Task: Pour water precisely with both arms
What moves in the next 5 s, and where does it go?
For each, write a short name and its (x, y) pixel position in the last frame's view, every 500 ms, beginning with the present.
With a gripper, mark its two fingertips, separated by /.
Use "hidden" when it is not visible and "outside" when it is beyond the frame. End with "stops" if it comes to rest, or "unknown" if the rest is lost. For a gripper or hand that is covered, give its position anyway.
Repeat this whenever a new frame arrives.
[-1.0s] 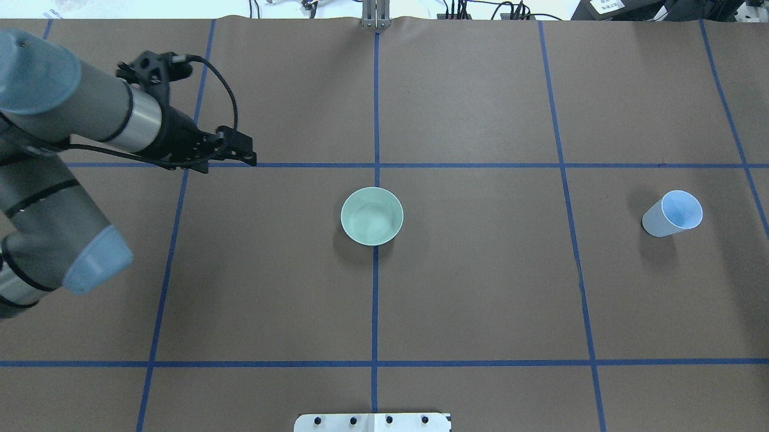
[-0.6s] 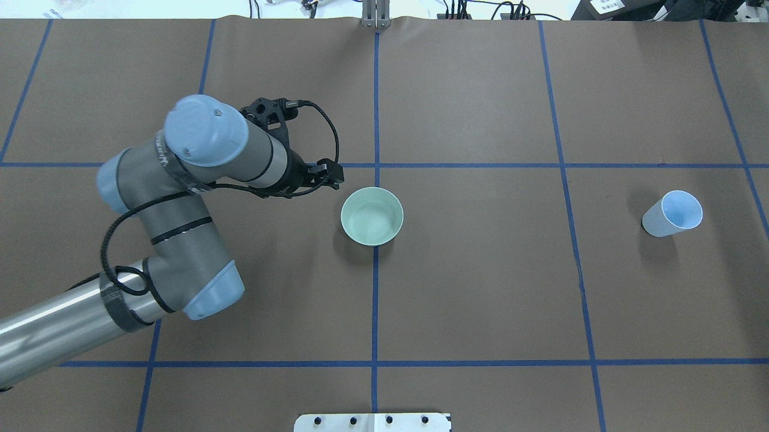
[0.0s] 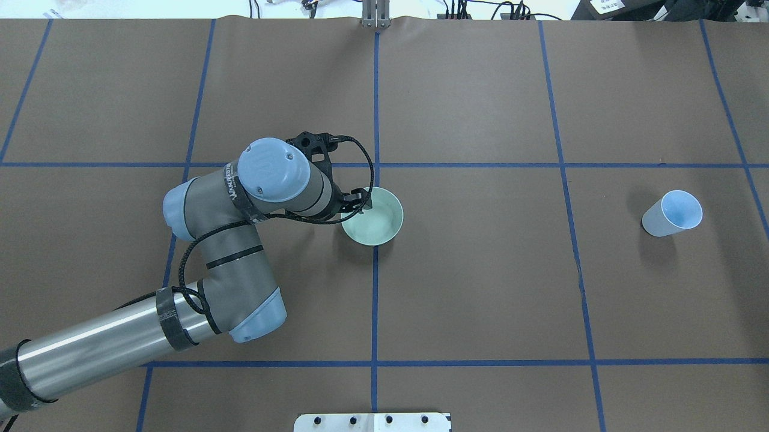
pale green bowl: (373, 216) (379, 215) (372, 201) (305, 191) (180, 194) (114, 202) (82, 211) stops
robot's left gripper: (320, 213)/(360, 208) (345, 217)/(357, 216) (353, 204)/(353, 204) (280, 189)/(280, 189) (150, 184)/(151, 185) (77, 193)/(77, 194) (58, 199)/(59, 199) (11, 171)/(36, 180) outside outside outside

